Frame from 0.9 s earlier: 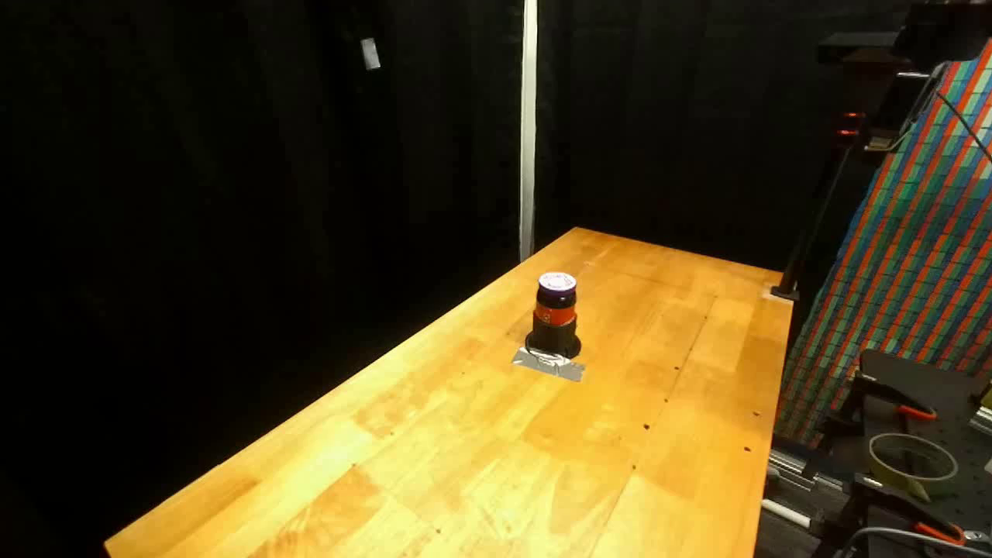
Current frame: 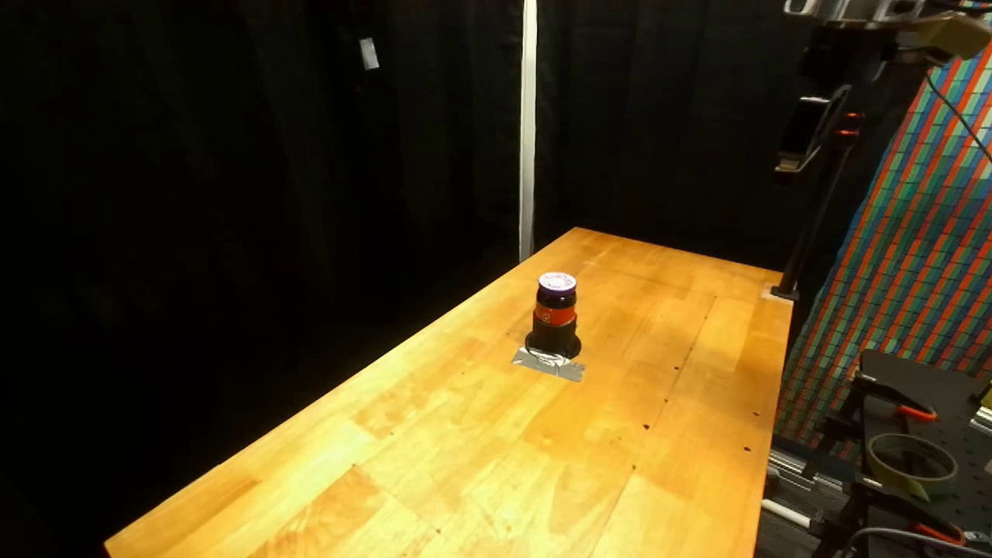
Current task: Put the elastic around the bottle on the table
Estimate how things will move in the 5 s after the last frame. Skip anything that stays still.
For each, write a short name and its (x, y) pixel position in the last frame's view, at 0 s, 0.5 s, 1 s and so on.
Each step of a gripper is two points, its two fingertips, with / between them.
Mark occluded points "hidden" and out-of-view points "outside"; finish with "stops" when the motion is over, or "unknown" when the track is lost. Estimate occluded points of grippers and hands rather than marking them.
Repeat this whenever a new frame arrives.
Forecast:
thin elastic band: (792, 164) (671, 212) (601, 241) (556, 261) (541, 273) (548, 290) (558, 290) (568, 288) stops
gripper: (801, 164)/(784, 183) (670, 211)/(646, 231) (604, 244)/(577, 261) (570, 263)/(540, 279) (556, 272)/(525, 288) (564, 286)/(533, 303) (578, 287)/(547, 304) (591, 291)/(562, 307) (593, 298)/(566, 314) (590, 308)/(580, 314) (594, 305)/(591, 307)

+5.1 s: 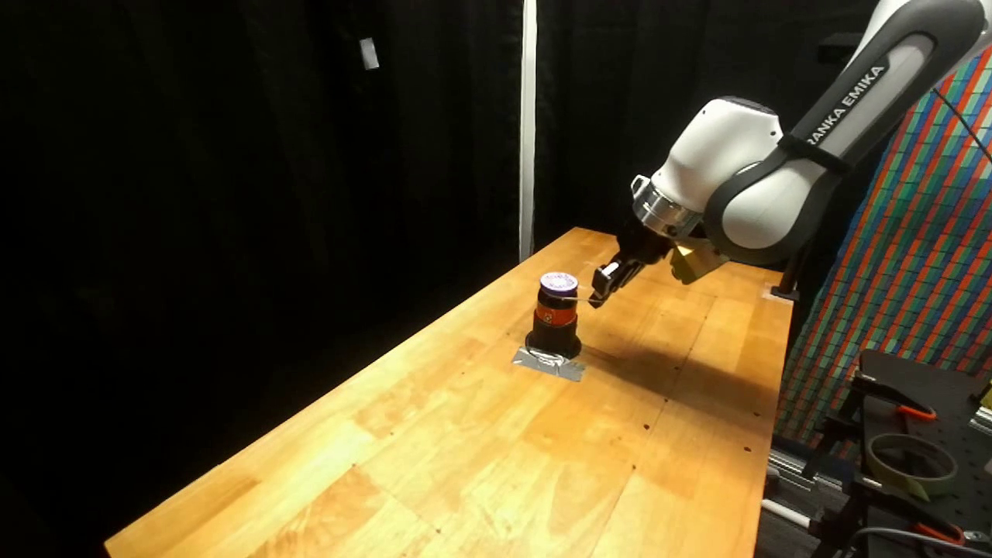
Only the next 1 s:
gripper: (595, 304)/(592, 306) (596, 301)/(594, 302) (608, 290)/(606, 290)

